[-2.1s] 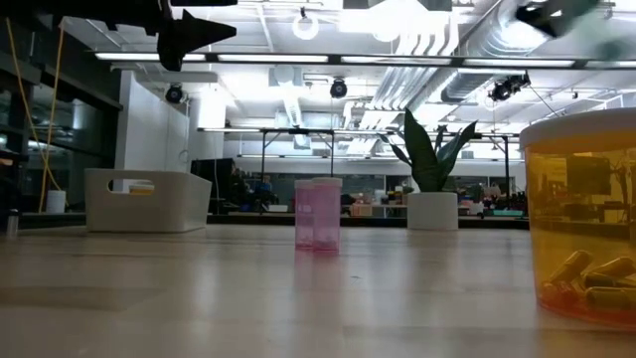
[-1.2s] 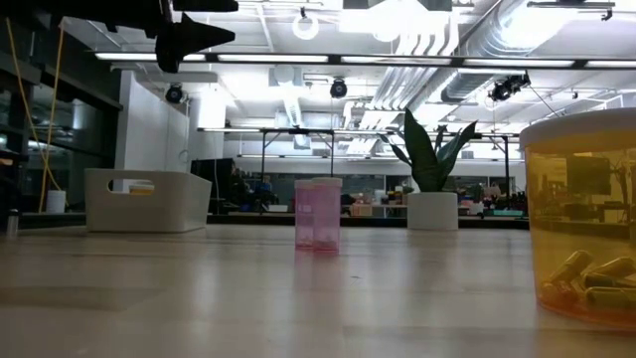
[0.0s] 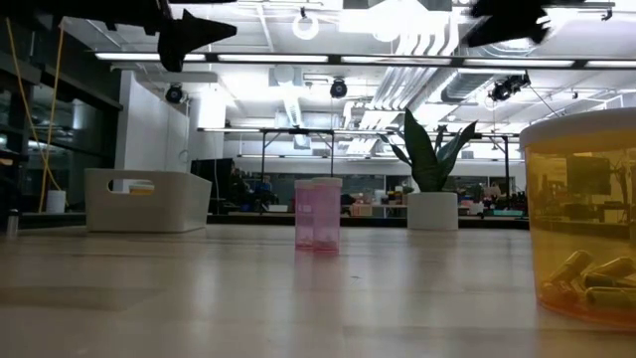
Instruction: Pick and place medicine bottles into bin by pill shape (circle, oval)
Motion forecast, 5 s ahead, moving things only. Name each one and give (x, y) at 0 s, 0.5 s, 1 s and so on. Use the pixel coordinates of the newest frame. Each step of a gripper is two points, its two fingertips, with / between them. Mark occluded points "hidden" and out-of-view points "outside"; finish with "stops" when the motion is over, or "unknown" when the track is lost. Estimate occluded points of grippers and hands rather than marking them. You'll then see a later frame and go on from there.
pink pill bottle: (327, 215) (327, 215) (327, 215) (327, 215) (327, 215) (327, 215) (327, 215) (333, 212) (347, 204) (417, 147) (419, 83)
robot's left gripper: (238, 30)/(239, 3) (239, 27)/outside (239, 23)/outside (258, 66)/(256, 45) (303, 140)/(290, 130) (284, 53)/(279, 32) outside outside outside outside (234, 47)/(231, 20)
robot's right gripper: (471, 18)/(468, 44) outside/(381, 28) outside/(377, 19) outside/(377, 19) (382, 0)/(378, 30) (374, 98)/(372, 118) (324, 146)/(333, 165) (317, 189)/(330, 199) (326, 190)/(331, 193) (423, 134)/(423, 138) (417, 56)/(416, 65)

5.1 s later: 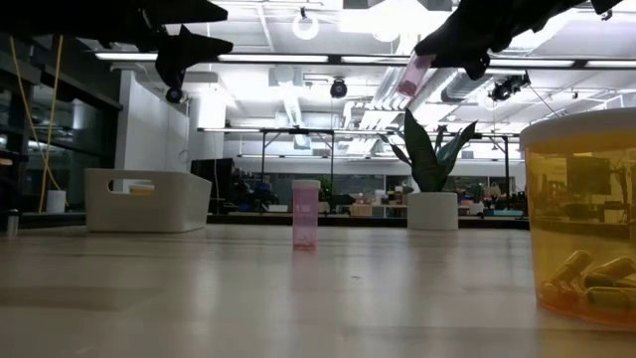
robot's left gripper: (234, 47)/(231, 21) (234, 47)/(231, 21) (235, 46)/(231, 22) (234, 48)/(232, 24) (234, 48)/(232, 24) (234, 48)/(232, 24) (234, 48)/(232, 24) (234, 49)/(232, 23) (234, 52)/(231, 26) (274, 102)/(270, 87) (259, 37)/(257, 13)
robot's right gripper: (415, 55)/(415, 63) (417, 53)/(415, 63) outside/(541, 6) outside outside outside (579, 8)/(559, 47) (404, 44)/(402, 73) (390, 47)/(386, 75) (390, 47)/(386, 75) (361, 105)/(356, 121)

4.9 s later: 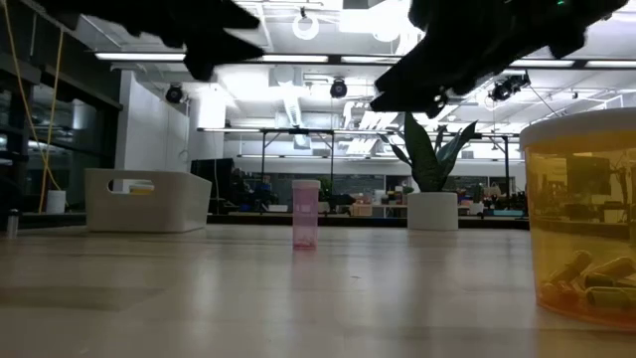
pink pill bottle: (305, 215) (305, 215) (305, 215) (314, 203) (361, 146) (407, 88) (425, 64) hidden hidden hidden hidden
robot's left gripper: (268, 59)/(264, 36) (242, 22)/outside (240, 25)/outside (240, 30)/(237, 4) (240, 29)/(238, 3) (252, 34)/(250, 8) (254, 39)/(252, 13) (253, 40)/(253, 15) (253, 42)/(253, 17) (253, 42)/(253, 17) (254, 37)/(251, 11)
robot's right gripper: (377, 88)/(372, 108) (302, 179)/(304, 182) (301, 190)/(303, 192) (300, 186)/(301, 189) (360, 130)/(357, 133) (423, 49)/(422, 56) (430, 28)/(427, 38) outside outside outside outside

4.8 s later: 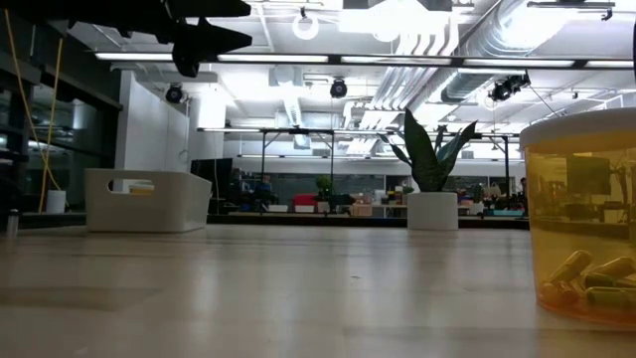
amber pill bottle with capsules: (604, 218) (604, 218) (604, 218) (604, 218) (557, 214) (510, 210) (352, 136) (215, 116) (174, 147) (162, 170) (146, 186)
robot's left gripper: (253, 41)/(253, 16) (253, 32)/(247, 2) (252, 38)/(243, 11) (252, 38)/(243, 13) (252, 40)/(243, 13) outside outside outside outside stops
robot's right gripper: outside outside/(595, 35) outside/(548, 81) outside/(532, 170) outside/(516, 202) (547, 173)/(485, 176) (351, 103)/(348, 110) (210, 93)/(222, 102) (177, 139)/(192, 148) (179, 133)/(202, 144) (282, 125)/(288, 130)

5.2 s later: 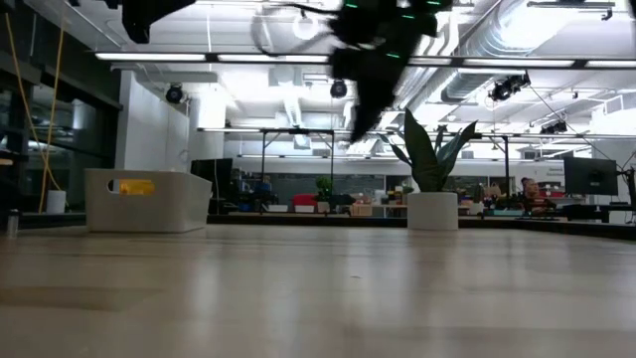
robot's left gripper: outside (223, 23)/outside (238, 10)/outside (212, 2)/(212, 2) (177, 31)/(177, 31) (155, 54)/(155, 54) (161, 77)/(161, 77) stops
robot's right gripper: (345, 140)/(345, 147) (408, 42)/(407, 78) outside/(401, 32) (405, 2)/(402, 29) (404, 12)/(404, 14) (406, 10)/(406, 10) (418, 11)/(418, 11) (488, 39)/(488, 39) (512, 61)/(512, 61) (502, 89)/(502, 89) (501, 94)/(501, 94)

